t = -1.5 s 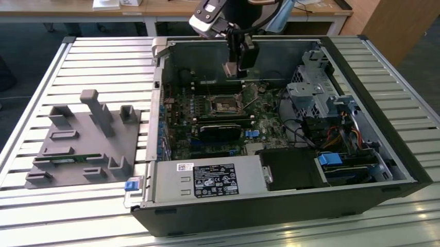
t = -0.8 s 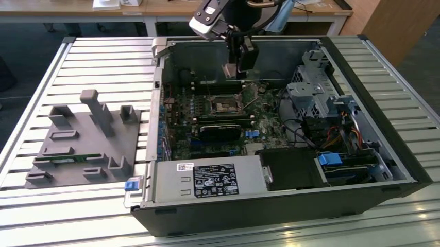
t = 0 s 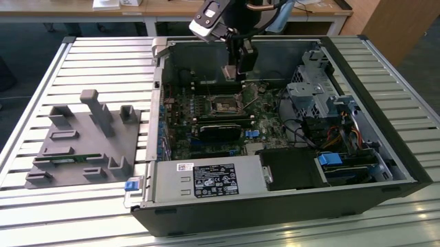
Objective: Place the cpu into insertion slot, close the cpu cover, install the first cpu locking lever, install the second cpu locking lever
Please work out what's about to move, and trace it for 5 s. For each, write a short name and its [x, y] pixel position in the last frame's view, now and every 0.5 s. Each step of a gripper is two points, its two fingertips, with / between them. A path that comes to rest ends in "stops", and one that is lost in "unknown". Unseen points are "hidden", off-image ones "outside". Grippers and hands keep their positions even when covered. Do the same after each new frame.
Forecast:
gripper: [239, 85]/[233, 72] [239, 87]/[233, 73] [238, 88]/[233, 74] [238, 89]/[232, 76] [237, 91]/[233, 78] stops

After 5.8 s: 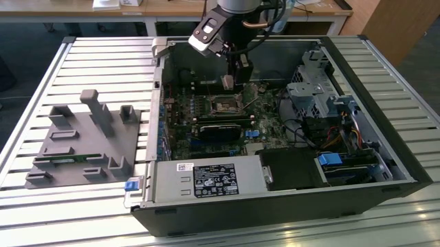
silver square CPU chip: [230, 82] [229, 83] [229, 83] [229, 85] [229, 86] [229, 87] [228, 89] [228, 90] stops
gripper: [237, 94]/[232, 81] [237, 95]/[232, 82] [237, 96]/[232, 82] [236, 97]/[232, 84] [236, 98]/[232, 84] [235, 99]/[232, 86] [235, 101]/[232, 88] stops

